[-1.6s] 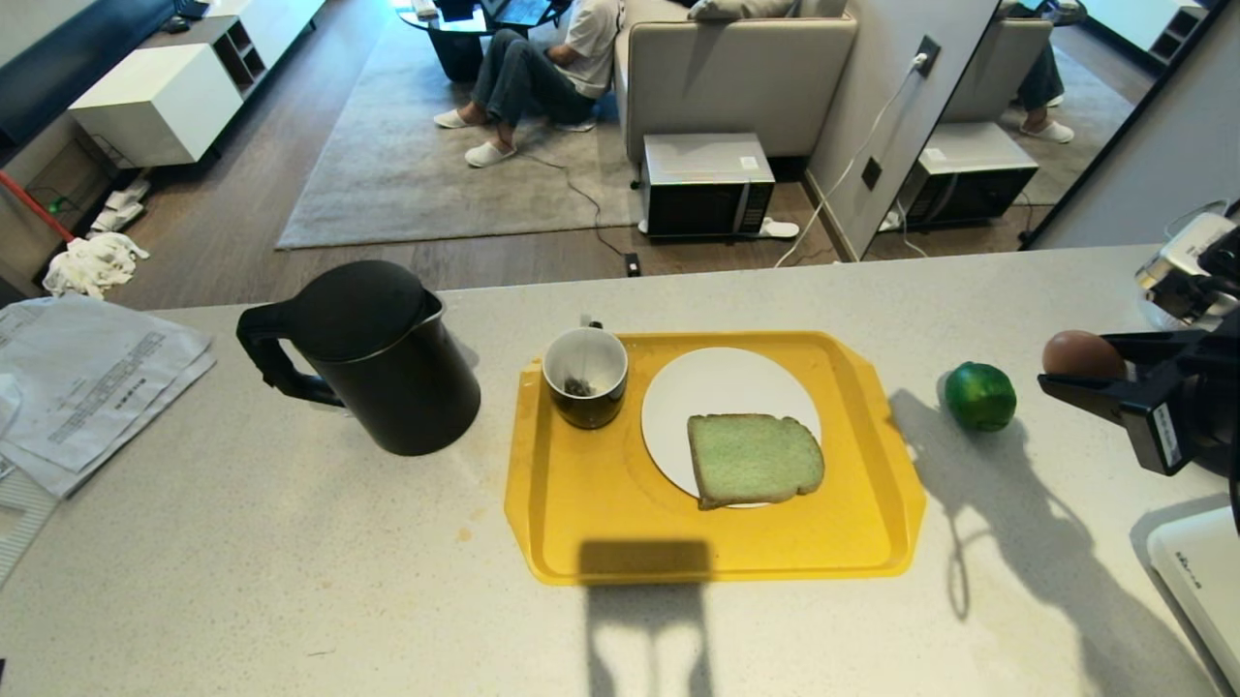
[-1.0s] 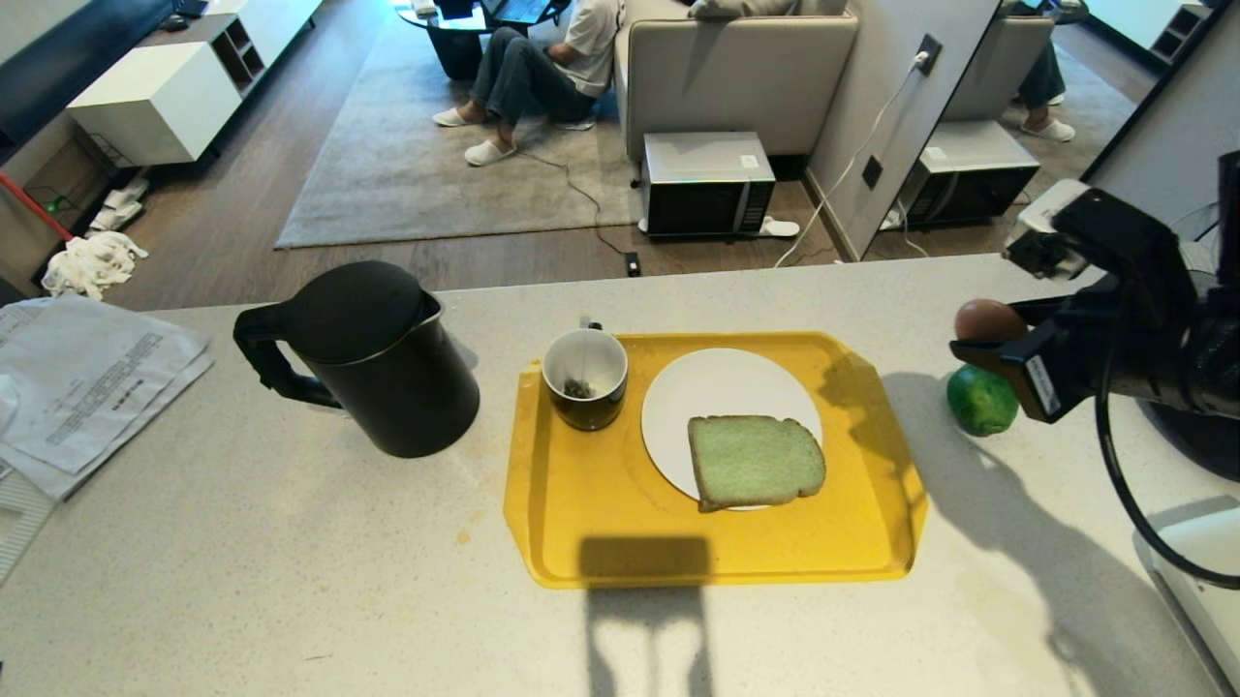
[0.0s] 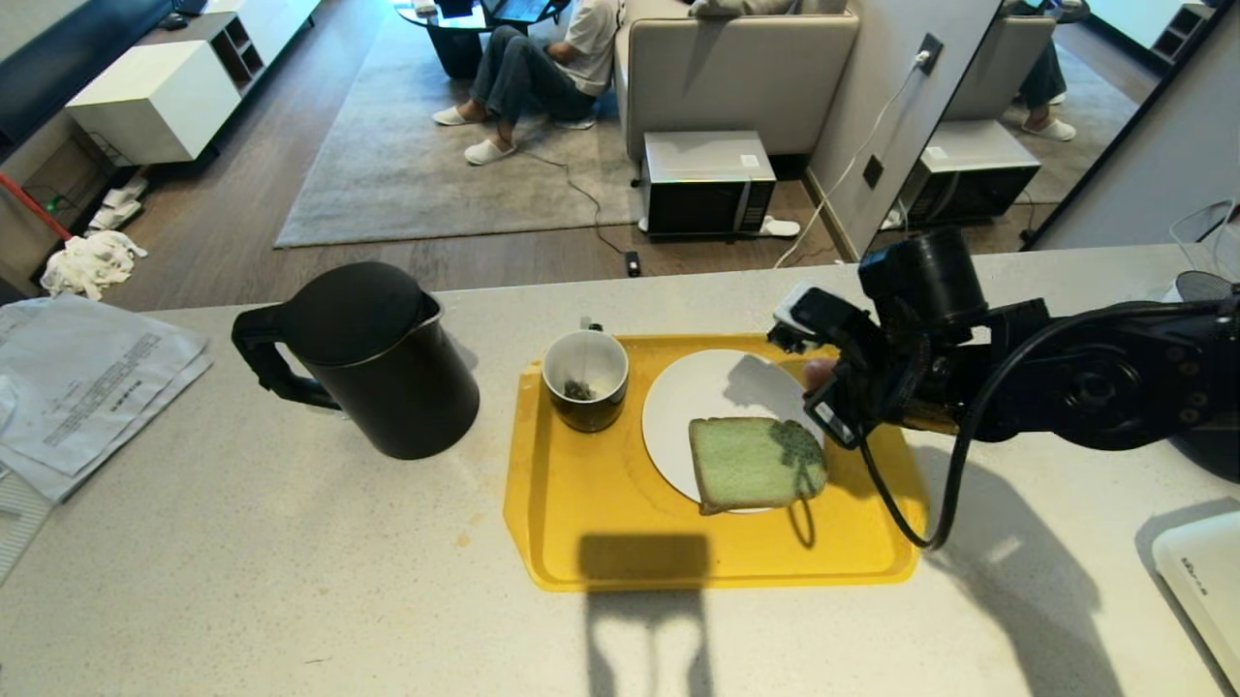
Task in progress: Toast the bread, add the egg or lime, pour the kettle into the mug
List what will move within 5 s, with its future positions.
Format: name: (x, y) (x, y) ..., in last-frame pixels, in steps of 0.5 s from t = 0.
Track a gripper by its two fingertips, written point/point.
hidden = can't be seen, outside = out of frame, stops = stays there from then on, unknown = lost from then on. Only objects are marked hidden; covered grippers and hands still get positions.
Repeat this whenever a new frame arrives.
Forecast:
brown egg: (827, 379) (804, 372) (784, 369) (776, 389) (772, 400) stops
robot's right gripper: (791, 410)/(818, 382) (767, 407)/(792, 380) (750, 396)/(775, 370) (743, 413)/(766, 387) (737, 426)/(775, 381) (741, 416)/(795, 356) (845, 319)/(907, 276) (1185, 280)/(1187, 279) outside outside outside

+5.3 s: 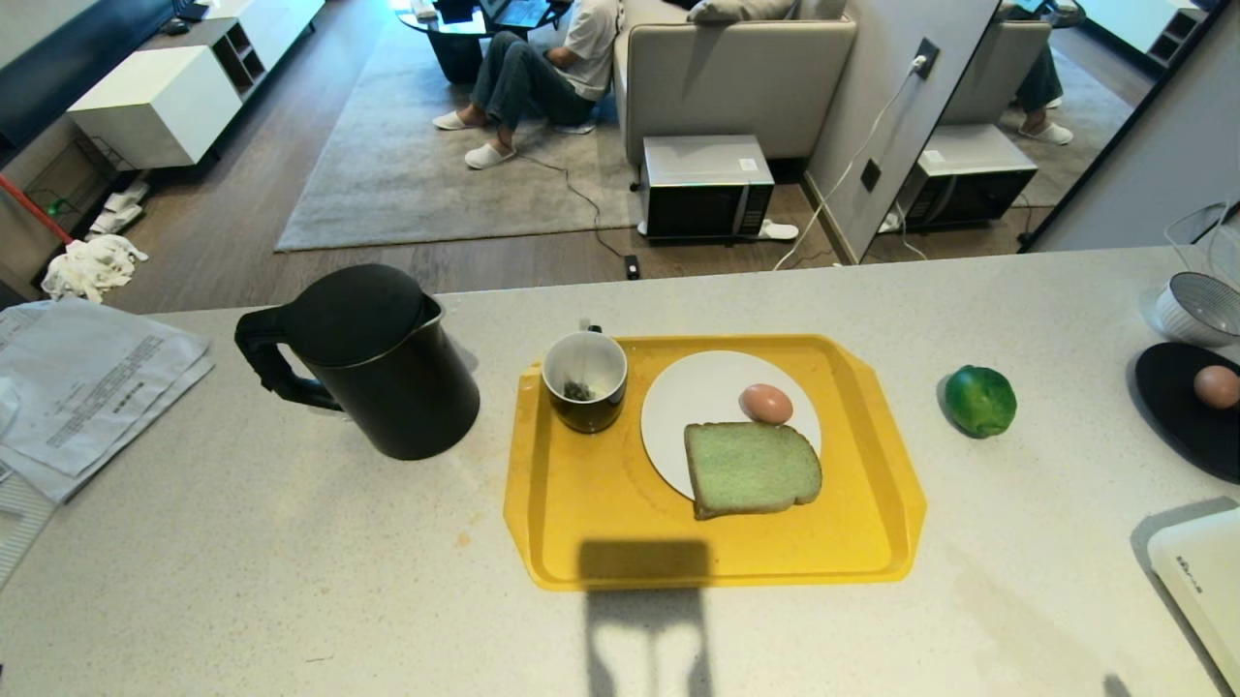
black kettle: (372, 360) (372, 360) (372, 360) (372, 360) (372, 360) (372, 360) (372, 360) (372, 360) (372, 360) (392, 378) (393, 379)

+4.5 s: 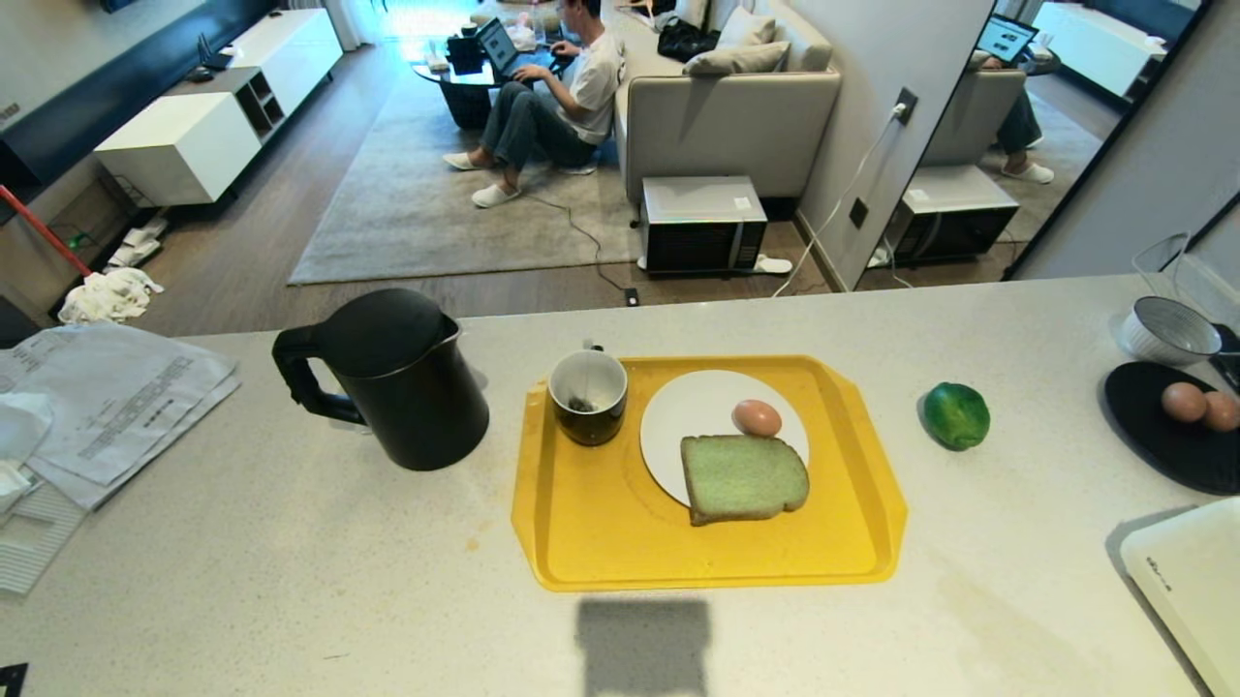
robot's left gripper: outside outside outside outside (68, 409)/(71, 409) (128, 497)/(144, 496) (109, 519)/(187, 515) (141, 490)/(228, 484) (223, 464)/(305, 464) (236, 459)/(317, 460) (234, 428)/(317, 435)

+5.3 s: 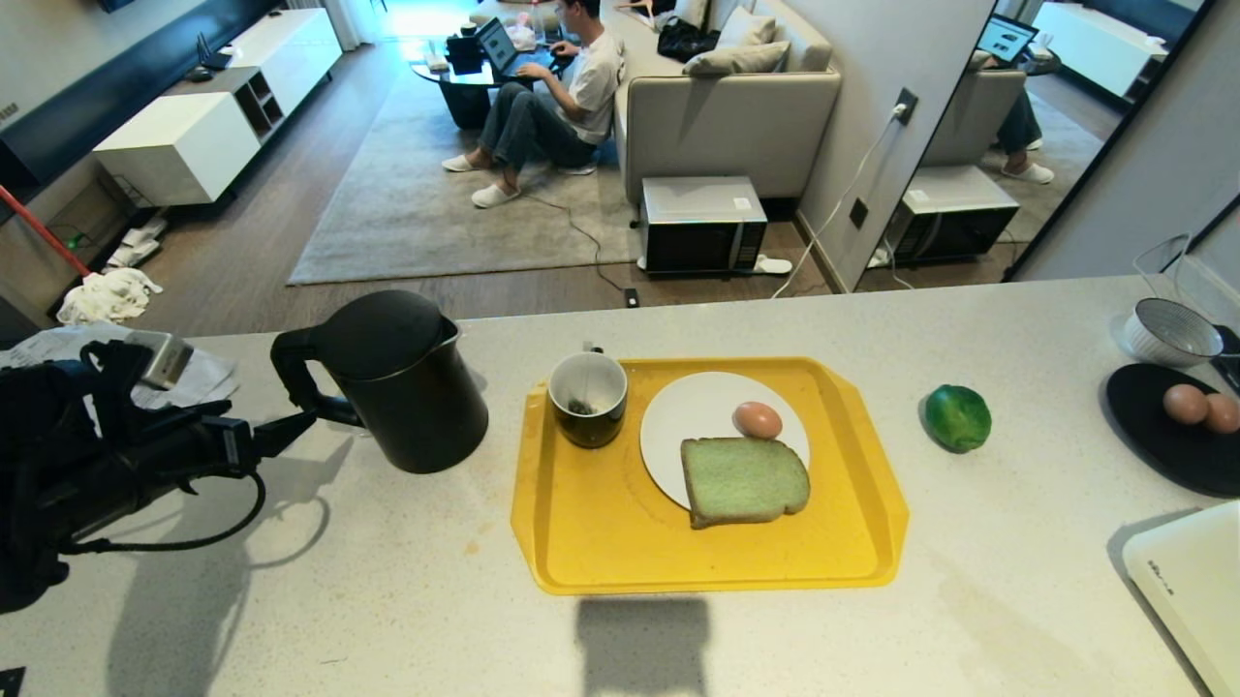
black kettle: (393, 379) (393, 379) (393, 379) (393, 379) (393, 376) (402, 374) (405, 372) (396, 368) (382, 329) (347, 277) (286, 222)
robot's left gripper: (236, 412)/(319, 423) (246, 399)/(325, 410) (268, 379)/(343, 391) (291, 372)/(362, 385) (297, 361)/(367, 375) (310, 352)/(379, 367) (330, 351)/(366, 359) (337, 342)/(357, 346) (327, 287)/(348, 290) (287, 224)/(311, 227) (218, 155)/(244, 155)

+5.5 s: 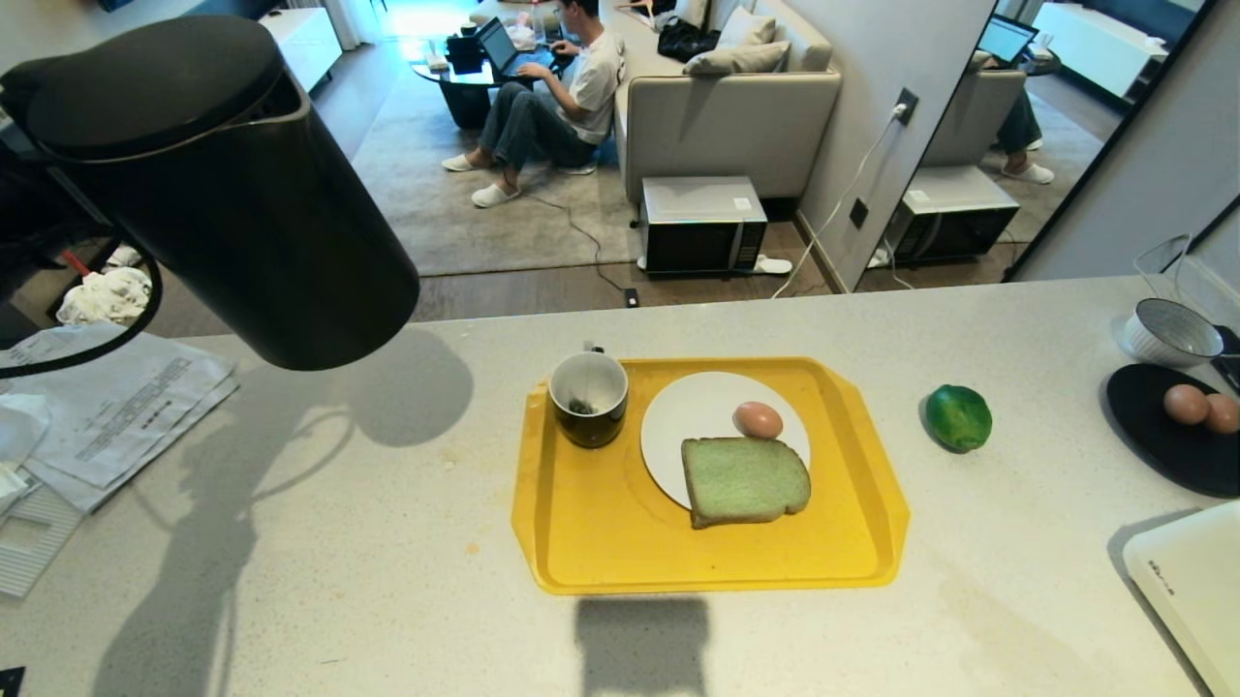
brown egg: (758, 420) (757, 421) (756, 424) (739, 422) (657, 421) (553, 428) stops
black kettle: (217, 188) (188, 167) (183, 161) (182, 164) (188, 159) (199, 156) (196, 180) (169, 245) (139, 290) (142, 333) (152, 355)
robot's left gripper: (151, 137)/(181, 136) (108, 115)/(139, 113) (103, 110)/(134, 108) (110, 118)/(141, 116) (108, 114)/(136, 108) (119, 126)/(147, 121) (130, 148)/(158, 143) (89, 216)/(117, 209) (37, 250)/(70, 246) (39, 282)/(75, 283) (48, 286)/(85, 291)

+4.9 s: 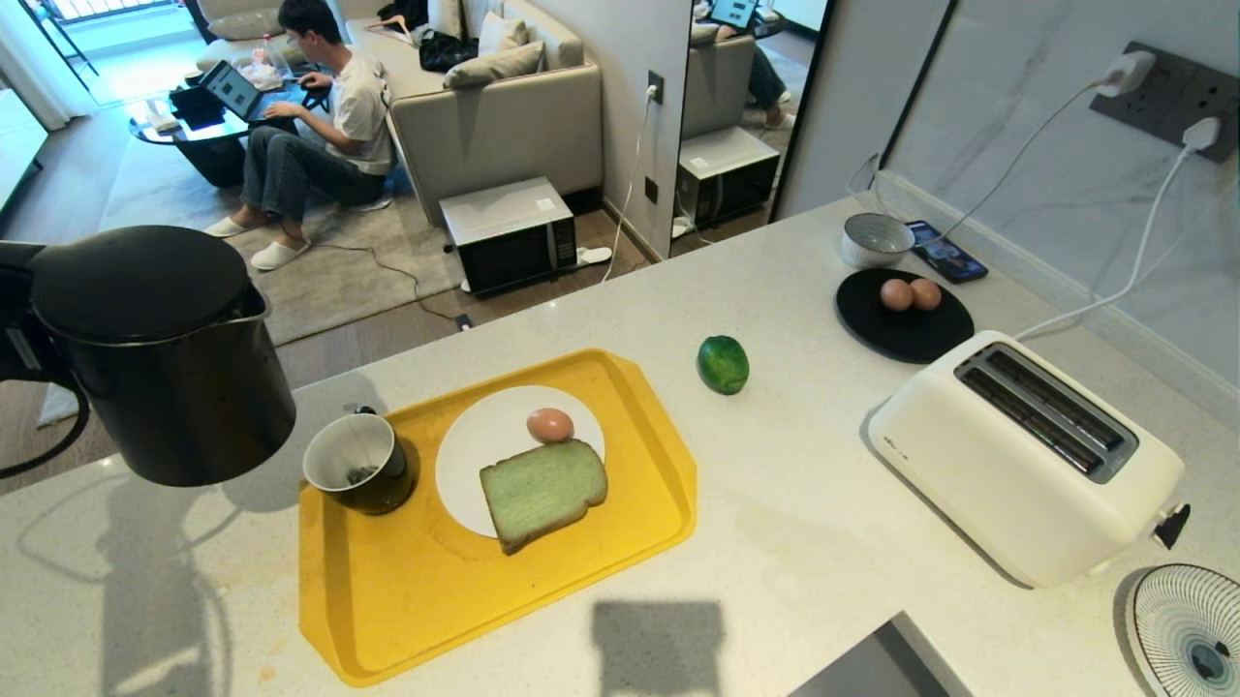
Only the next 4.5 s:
black kettle: (151, 352) (155, 369) (158, 383) (164, 399) (168, 415) (168, 418) (167, 422) (182, 414) (192, 405) (203, 397)
robot's left gripper: (48, 285)/(84, 289) (48, 291)/(86, 298) (52, 300)/(90, 310) (61, 316)/(98, 328) (59, 325)/(96, 339) (61, 329)/(98, 345) (68, 323)/(103, 341) (96, 304)/(129, 322) (114, 295)/(144, 316) (128, 289)/(155, 309)

